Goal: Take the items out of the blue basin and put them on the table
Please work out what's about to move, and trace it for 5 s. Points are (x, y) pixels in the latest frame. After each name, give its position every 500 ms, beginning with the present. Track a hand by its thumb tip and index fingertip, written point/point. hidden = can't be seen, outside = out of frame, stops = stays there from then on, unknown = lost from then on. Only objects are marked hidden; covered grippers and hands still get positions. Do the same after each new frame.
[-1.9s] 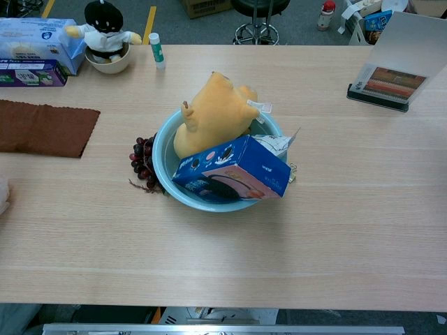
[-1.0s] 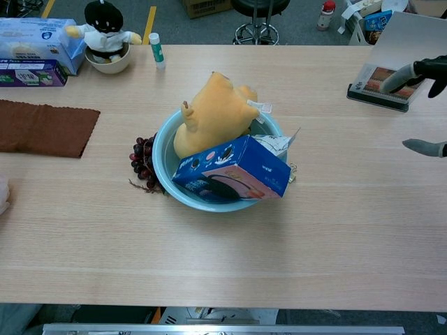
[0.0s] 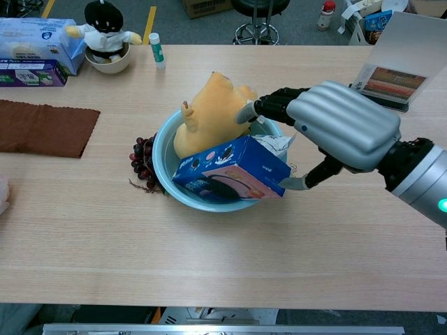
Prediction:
blue Oreo box: (232, 170) (232, 170) (232, 169) (234, 164) (235, 159) (236, 152) (253, 105) (314, 39) (331, 29) (291, 47) (244, 57)
pale blue snack bag: (258, 158) (258, 158) (257, 157) (256, 151) (255, 148) stops
five-fingered robot hand: (281, 184)/(238, 121) (264, 188)/(218, 127) (256, 192)/(210, 133) (266, 178)/(228, 122) (272, 165)/(242, 115) (268, 151)/(244, 110) (290, 101)/(268, 53) (356, 33)/(335, 7) (360, 23)/(345, 0) (307, 41)/(298, 2) (261, 50)/(251, 9)

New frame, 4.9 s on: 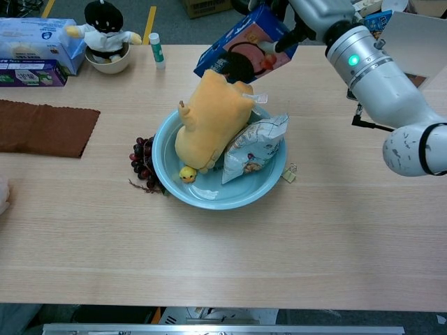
blue Oreo box: (246, 52) (234, 80) (230, 91) stops
yellow plush toy: (213, 120) (213, 120) (213, 120) (213, 120) (213, 121) (216, 111) (268, 64) (330, 62) (354, 87) (348, 89) (349, 89)
pale blue snack bag: (254, 147) (254, 147) (254, 147) (254, 147) (255, 149) (253, 157) (251, 162) stops
five-fingered robot hand: (260, 45)/(250, 8) (264, 68)/(253, 12) (271, 79)/(253, 9) (260, 100)/(227, 29) (240, 123)/(203, 62) (233, 115)/(208, 67) (286, 69)/(269, 25) (349, 67)/(338, 23) (369, 87)/(360, 34) (351, 97)/(324, 30) (325, 136)/(277, 73)

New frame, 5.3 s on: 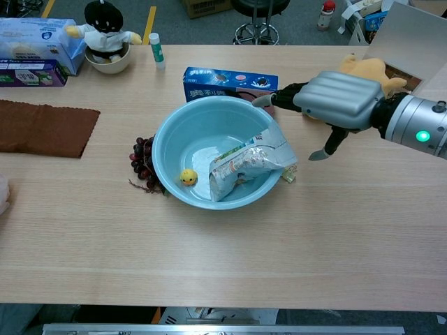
pale blue snack bag: (251, 162) (251, 162) (240, 161) (234, 158) (233, 154) (231, 145) (285, 98) (340, 98) (332, 138) stops
five-fingered robot hand: (310, 158)/(254, 103) (287, 164)/(231, 114) (267, 171)/(211, 124) (250, 169)/(201, 132) (238, 158)/(208, 136) (232, 145)/(214, 128) (281, 100)/(274, 77) (335, 103)/(331, 78) (343, 120)/(313, 85) (303, 118)/(263, 74) (260, 128)/(211, 118)

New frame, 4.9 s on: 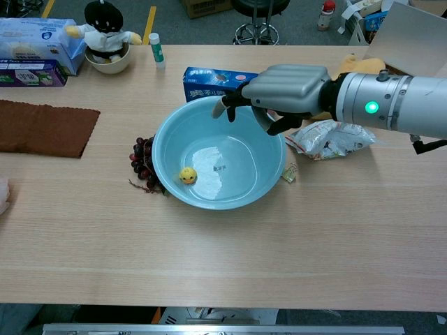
small yellow rubber duck: (188, 175) (188, 175) (188, 175) (188, 175) (188, 175) (194, 175) (206, 170) stops
five-fingered robot hand: (265, 126)/(214, 116) (231, 138)/(192, 133) (215, 150)/(192, 152) (206, 164)/(190, 167) (198, 167)/(182, 169) (205, 169)/(189, 171) (214, 164)/(198, 164) (215, 158)/(197, 150) (223, 165)/(203, 149) (227, 171)/(204, 156) (223, 171)/(203, 160)

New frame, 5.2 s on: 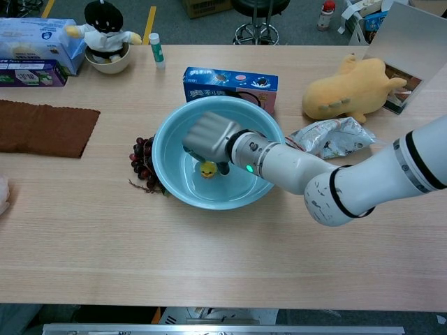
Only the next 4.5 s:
small yellow rubber duck: (208, 170) (207, 171) (206, 172) (205, 172) (205, 172) (203, 165) (234, 125) (275, 95) (293, 108) (283, 119)
five-fingered robot hand: (221, 170)/(203, 161) (218, 172)/(202, 165) (215, 173)/(200, 166) (213, 173)/(199, 167) (213, 174)/(199, 167) (212, 167)/(197, 159) (242, 130)/(229, 117) (282, 101)/(269, 86) (302, 107)/(286, 87) (300, 106)/(275, 74)

